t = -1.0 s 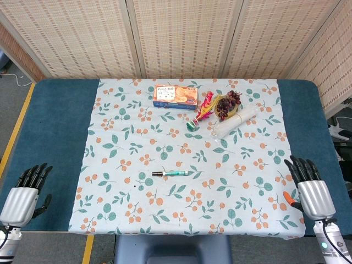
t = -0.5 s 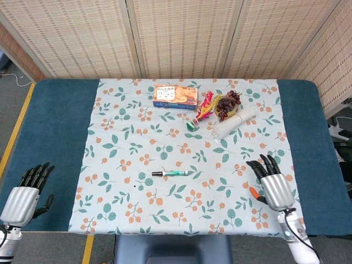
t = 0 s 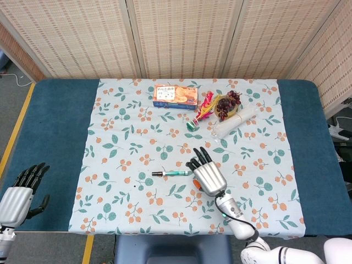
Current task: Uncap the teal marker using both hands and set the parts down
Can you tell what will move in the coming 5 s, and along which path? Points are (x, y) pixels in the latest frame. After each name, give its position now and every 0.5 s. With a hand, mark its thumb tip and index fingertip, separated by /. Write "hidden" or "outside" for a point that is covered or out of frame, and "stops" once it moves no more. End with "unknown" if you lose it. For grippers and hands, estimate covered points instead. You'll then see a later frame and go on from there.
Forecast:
teal marker body: (174, 173) (174, 173) (174, 173) (175, 174) (175, 173) (176, 158) (171, 157) (164, 160) (158, 163) (156, 165) (155, 166)
black marker cap: (157, 174) (157, 174) (157, 174) (158, 177) (156, 175) (160, 152) (155, 150) (149, 152) (142, 156) (140, 158) (140, 160)
left robot hand: (48, 196)/(49, 166) (47, 196)/(48, 167) (46, 195)/(47, 166) (45, 195)/(46, 166) (48, 194)/(48, 164) (78, 174)/(82, 161) (112, 161)/(116, 150) (132, 163)/(136, 147) (139, 165)/(142, 151) (139, 164)/(141, 155) (139, 164)/(141, 157)
right robot hand: (194, 180)/(186, 164) (181, 180)/(173, 163) (178, 179)/(170, 165) (178, 178)/(171, 166) (177, 177)/(173, 169) (177, 162)/(177, 156) (171, 161)/(171, 153) (164, 164)/(164, 158) (158, 168)/(158, 161) (156, 169)/(155, 162) (154, 170)/(154, 163)

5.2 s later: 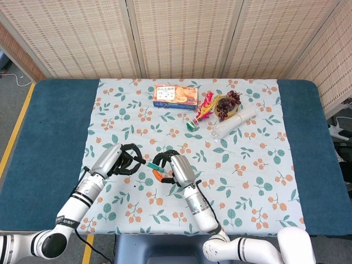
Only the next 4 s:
teal marker body: (155, 167) (154, 166) (158, 165) (166, 169) (173, 174) (178, 174) (182, 173) (189, 171) (189, 171)
black marker cap: (140, 160) (141, 158) (145, 157) (151, 166) (157, 178) (161, 177) stops
left robot hand: (140, 164)/(141, 158) (136, 160)/(138, 155) (134, 154)/(136, 152) (128, 158)/(132, 153) (122, 166)/(130, 157) (122, 172)/(129, 160) (121, 176)/(129, 161) (109, 178)/(115, 155) (72, 182)/(72, 152)
right robot hand: (154, 170)/(153, 164) (153, 170)/(153, 163) (157, 169)/(157, 162) (166, 172)/(164, 165) (174, 177)/(169, 169) (179, 177)/(175, 167) (186, 176)/(181, 163) (207, 174)/(201, 153) (248, 182)/(244, 150)

